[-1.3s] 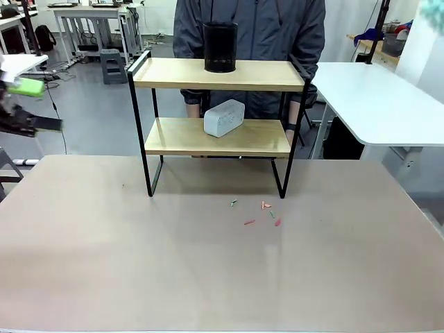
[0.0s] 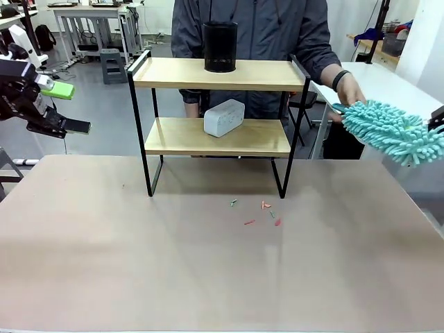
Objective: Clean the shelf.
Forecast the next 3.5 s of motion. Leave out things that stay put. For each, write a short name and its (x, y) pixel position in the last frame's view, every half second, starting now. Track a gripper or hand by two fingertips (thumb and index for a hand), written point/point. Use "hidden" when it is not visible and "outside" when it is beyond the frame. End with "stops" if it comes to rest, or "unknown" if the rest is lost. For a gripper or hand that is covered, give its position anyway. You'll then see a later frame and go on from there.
teal microfiber duster: (391, 130) (389, 128) (370, 119) (301, 55) (254, 29) (227, 28) (221, 27) (212, 27)
hand on the left: (202, 146)/(201, 159) (202, 146)/(201, 159) (201, 146)/(200, 159) (195, 147)/(193, 159) (185, 148)/(183, 161) (175, 150)/(173, 163) (174, 147)/(173, 159) (171, 143)/(169, 157)
hand on the right: (351, 112)/(364, 114) (345, 108)/(358, 114) (333, 105)/(345, 109) (290, 76)/(292, 83) (260, 64)/(256, 71) (242, 64)/(236, 70) (238, 62)/(231, 70) (230, 63)/(224, 71)
robot's left gripper: (73, 96)/(90, 127) (73, 96)/(90, 127) (74, 95)/(92, 127) (115, 98)/(135, 132) stops
robot's right gripper: (405, 140)/(405, 133) (409, 149)/(407, 121) (391, 146)/(389, 108) (335, 158)/(340, 112) (323, 159)/(328, 113) stops

